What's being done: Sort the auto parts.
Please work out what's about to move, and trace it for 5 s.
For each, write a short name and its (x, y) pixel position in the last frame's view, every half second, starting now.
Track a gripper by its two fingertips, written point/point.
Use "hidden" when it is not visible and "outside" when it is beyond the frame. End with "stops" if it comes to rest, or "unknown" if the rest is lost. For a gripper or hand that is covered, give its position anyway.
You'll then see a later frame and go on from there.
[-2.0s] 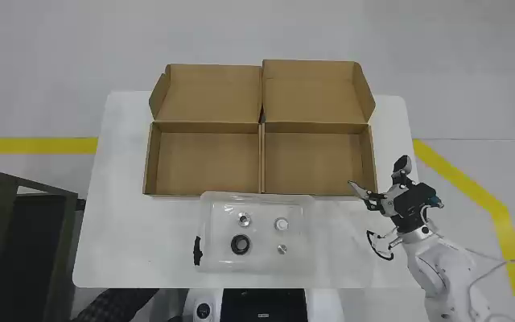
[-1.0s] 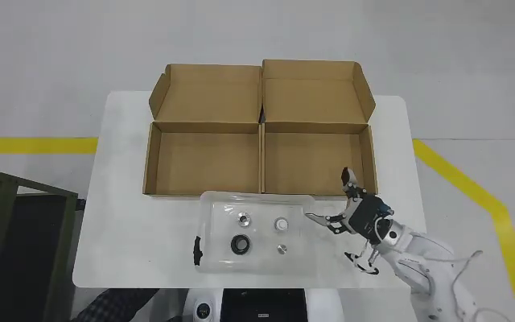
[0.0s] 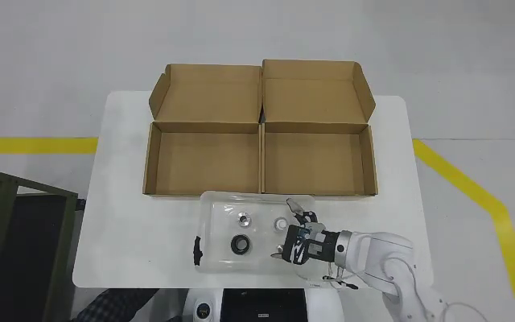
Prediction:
small white bottle: (281, 225) (281, 225) (278, 227) (275, 228) (286, 206) (309, 178) (315, 165) (299, 161) (291, 153) (286, 148) (282, 143)
robot's right gripper: (272, 258)/(286, 202) (271, 251)/(281, 209) (270, 236)/(273, 220) (263, 237)/(267, 219) (274, 216)/(278, 198) (305, 174)/(310, 162) (316, 164)/(320, 153) (288, 161)/(297, 150) (281, 151)/(291, 141) (275, 146)/(285, 136) (268, 147)/(284, 131)

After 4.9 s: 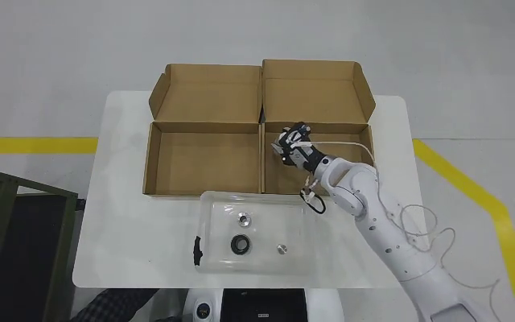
small silver and yellowish part: (282, 250) (282, 250) (282, 250) (282, 250) (282, 250) (282, 250) (282, 250) (282, 250) (282, 250) (278, 248) (266, 236)
robot's right gripper: (271, 144)/(282, 133) (264, 158)/(297, 123) (272, 181)/(302, 133) (282, 232)/(298, 175) (284, 259)/(293, 201) (283, 267)/(287, 210) (280, 267)/(281, 217) (280, 263)/(280, 225) (279, 257)/(279, 235) (274, 248)/(273, 242) (260, 239)/(261, 232)

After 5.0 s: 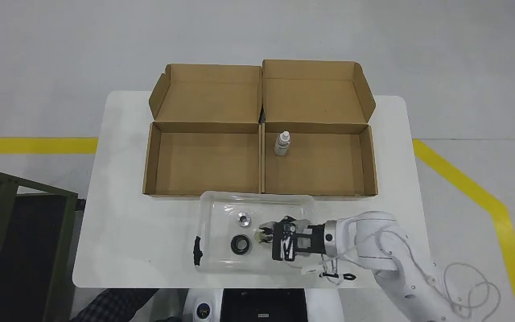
small silver and yellowish part: (266, 236) (268, 215) (285, 197) (294, 181) (298, 166) (299, 159) (299, 155) hidden hidden (300, 153) (300, 153)
robot's right gripper: (260, 239)/(261, 232) (263, 217)/(264, 210) (284, 194)/(284, 187) (287, 185)/(288, 178) (288, 168)/(291, 163) (290, 164)/(293, 159) (296, 156)/(299, 151) (289, 162)/(297, 146) (287, 163)/(301, 136) (271, 203)/(280, 167) (249, 230)/(253, 200)

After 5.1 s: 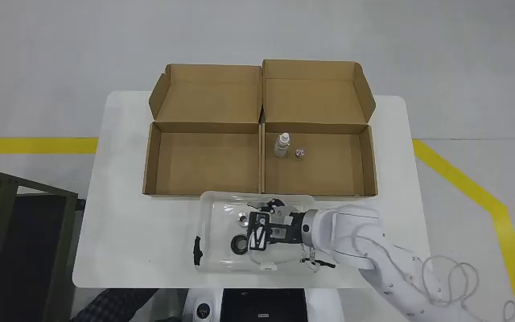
silver metal bushing: (244, 220) (244, 220) (244, 220) (244, 220) (243, 219) (243, 214) (258, 199) (276, 189) (277, 188) (277, 188) (258, 171)
robot's right gripper: (248, 232)/(252, 202) (246, 229)/(249, 203) (244, 230)/(247, 205) (240, 232)/(242, 206) (237, 226)/(238, 213) (233, 223)/(234, 208) (251, 206)/(255, 191) (268, 196)/(272, 180) (268, 195)/(273, 180) (268, 195)/(273, 179) (248, 177)/(254, 163)

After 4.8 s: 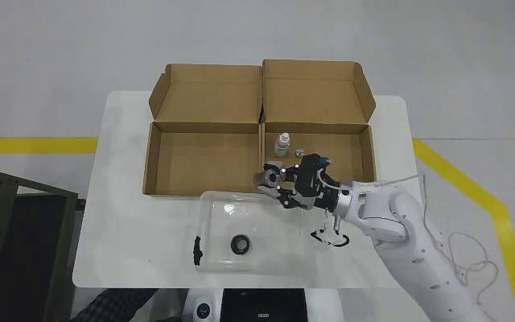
silver metal bushing: (267, 178) (243, 162) (237, 151) (234, 145) hidden hidden (235, 148) stops
robot's right gripper: (257, 186)/(263, 171) (235, 169)/(240, 155) (227, 156)/(233, 143) (225, 148)/(231, 137) (227, 148)/(233, 138) (227, 153)/(236, 138) (218, 155)/(230, 132) (215, 204)/(226, 157) (230, 245)/(236, 193) (241, 263)/(241, 214) (240, 263)/(238, 219)

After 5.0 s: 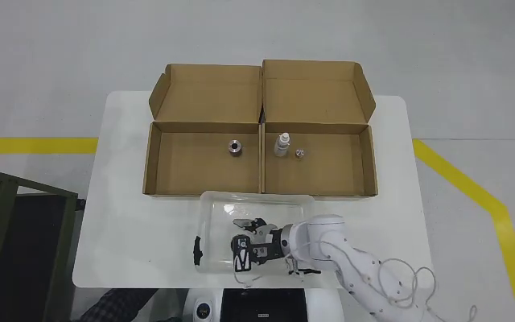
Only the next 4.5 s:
black cylindrical sleeve: (241, 245) (241, 245) (233, 242) (236, 230) (241, 218) (248, 209) (251, 201) (250, 194) (242, 174) (237, 158)
robot's right gripper: (240, 263)/(238, 219) (236, 260)/(234, 224) (231, 254)/(230, 230) (228, 248)/(228, 222) (235, 233)/(237, 206) (242, 223)/(244, 197) (245, 215)/(248, 189) (245, 207)/(249, 182) (233, 188)/(240, 164) (228, 169)/(237, 147)

